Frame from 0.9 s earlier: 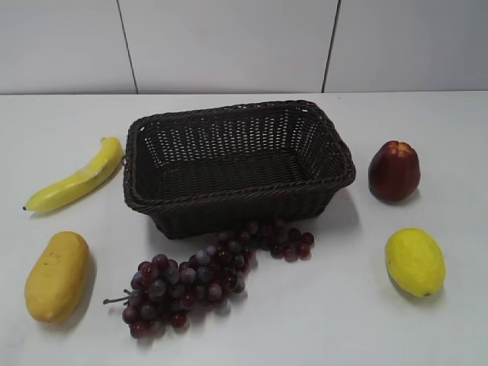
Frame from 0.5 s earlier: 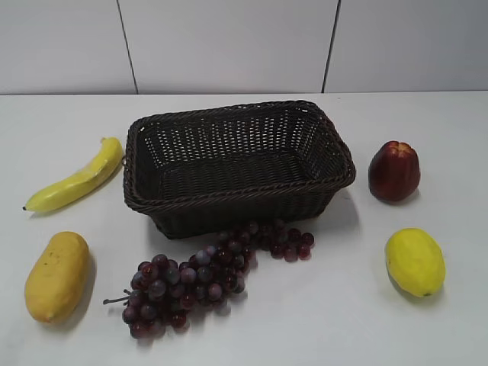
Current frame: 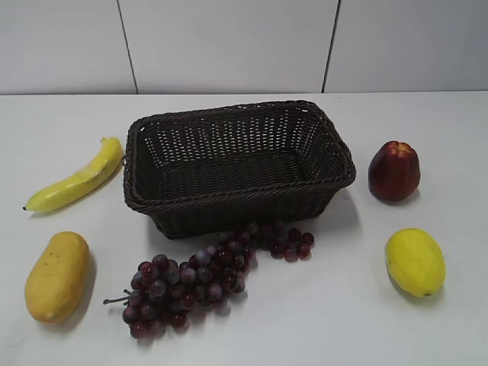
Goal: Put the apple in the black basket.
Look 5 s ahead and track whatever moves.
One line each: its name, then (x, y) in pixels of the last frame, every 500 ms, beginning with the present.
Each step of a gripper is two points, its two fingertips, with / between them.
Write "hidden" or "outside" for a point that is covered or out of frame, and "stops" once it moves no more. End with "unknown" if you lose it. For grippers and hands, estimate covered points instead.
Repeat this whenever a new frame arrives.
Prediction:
red apple: (394, 171) (394, 171) (394, 171) (394, 171) (394, 171) (392, 137) (389, 97) (333, 43) (242, 114) (235, 167) (233, 165)
robot's right gripper: outside outside outside (431, 118)/(482, 112) (380, 143)/(423, 134) (380, 168)/(417, 161) (389, 143)/(427, 135) (316, 35)/(356, 26) (224, 112)/(259, 98) (217, 164)/(248, 148) (217, 147)/(253, 128)

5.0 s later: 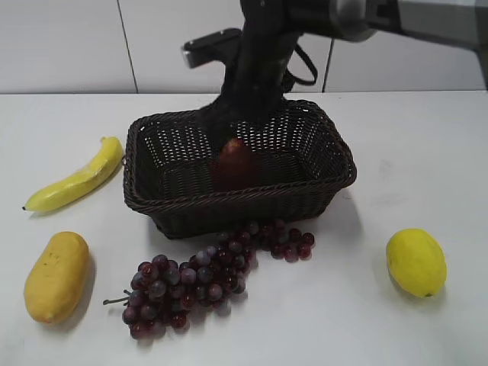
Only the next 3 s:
robot's right gripper: (217, 147)/(253, 128) (274, 16)/outside (437, 30)/outside outside outside stops

